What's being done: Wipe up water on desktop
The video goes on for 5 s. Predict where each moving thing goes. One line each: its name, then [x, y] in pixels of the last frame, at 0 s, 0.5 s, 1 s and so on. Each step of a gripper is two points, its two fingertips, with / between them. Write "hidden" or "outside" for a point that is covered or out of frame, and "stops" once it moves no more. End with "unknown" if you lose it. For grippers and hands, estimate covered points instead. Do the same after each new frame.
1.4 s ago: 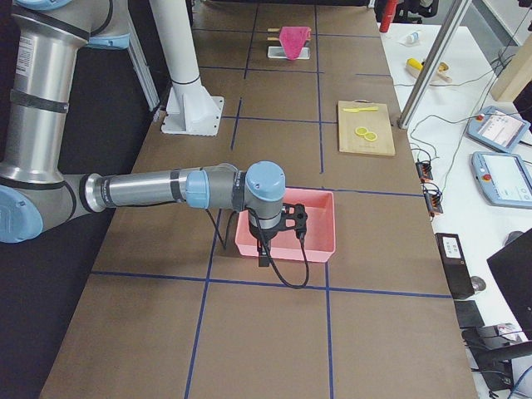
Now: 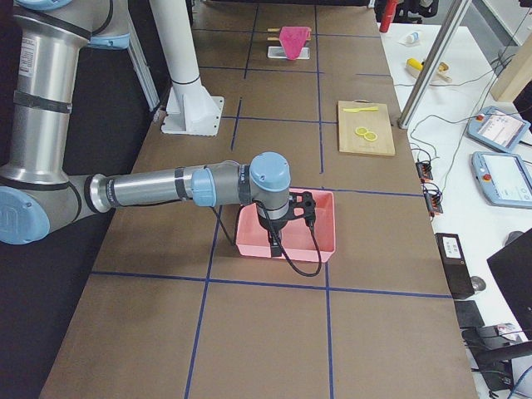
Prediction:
pink cloth: [293, 41] [293, 41] [293, 41] [293, 41] [293, 40] [293, 40] [296, 40] [299, 40] [302, 41] [298, 48] [295, 54]
robot's left gripper: outside outside/[301, 1] [302, 13]/[302, 19] [298, 22]/[297, 27] [297, 26]/[296, 29] [296, 28]/[296, 28] [296, 25]/[296, 26] [299, 21]/[299, 21] [305, 25]/[306, 25] [298, 37]/[299, 37] [296, 38]/[297, 38]
robot's right gripper: [275, 220]/[278, 248] [276, 216]/[279, 243] [277, 215]/[280, 242] [277, 215]/[280, 242] [277, 215]/[280, 242] [277, 215]/[280, 242] [277, 214]/[280, 241] [282, 204]/[291, 228] [294, 164]/[311, 182] [297, 118]/[318, 129] [283, 76]/[305, 83]

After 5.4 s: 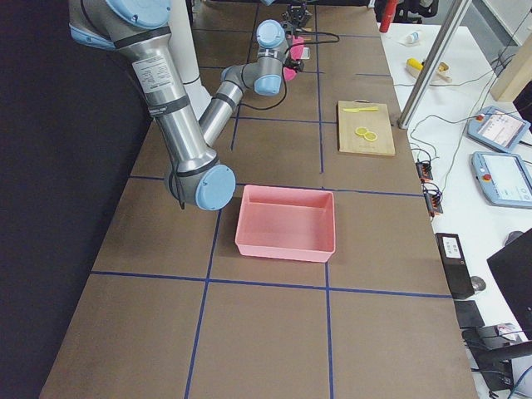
pink cloth: [293, 57] [291, 60] [288, 62] [284, 67] [280, 72] [276, 77] [280, 90] [285, 102] [288, 114] [286, 120] [284, 123]
robot's left gripper: [294, 40]/[295, 40] [294, 42]/[295, 42] [290, 46]/[290, 46] [287, 47]/[288, 47] [286, 47]/[288, 47] [281, 45]/[293, 45] [278, 42]/[294, 41] [285, 38]/[294, 39] [300, 21]/[299, 28] outside/[298, 7] outside
robot's right gripper: [276, 65]/[296, 70] [268, 62]/[288, 65] [266, 61]/[286, 64] [268, 60]/[283, 63] [276, 61]/[277, 61] [276, 61]/[277, 61] [280, 72]/[281, 72] [285, 92]/[286, 92] [287, 104]/[287, 104] [285, 109]/[286, 109] [281, 116]/[281, 116]

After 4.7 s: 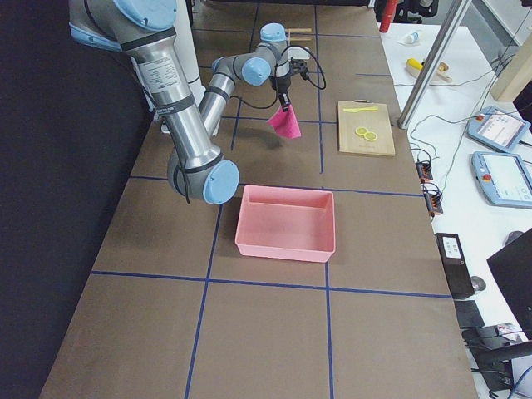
pink cloth: [285, 123] [283, 124] [280, 125] [279, 126] [280, 128] [281, 131] [282, 134] [283, 137] [285, 133] [289, 136] [292, 160]
robot's right gripper: [284, 112]/[284, 112] [276, 120]/[276, 120] [276, 125]/[276, 126] [277, 108]/[277, 108] [275, 117]/[275, 118] [273, 143]/[273, 144] [273, 156]/[274, 156] [280, 131]/[280, 131] [283, 114]/[283, 114] [288, 111]/[288, 112] [289, 142]/[290, 142]

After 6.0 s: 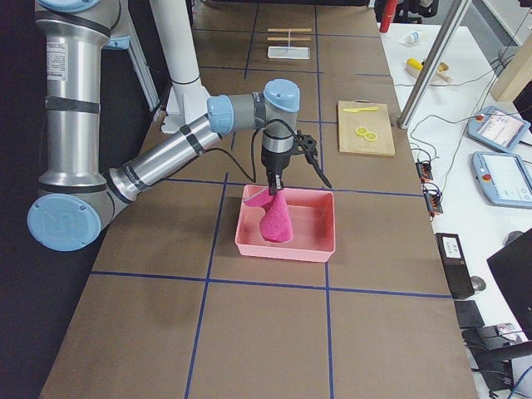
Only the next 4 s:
pink cloth: [274, 215] [274, 221] [274, 227] stops
robot's right gripper: [272, 192]/[272, 194] [272, 185]/[275, 202] [271, 201]/[274, 225] [260, 233]/[260, 261] [263, 241]/[261, 269] [265, 237]/[263, 265] [265, 234]/[263, 262] stops

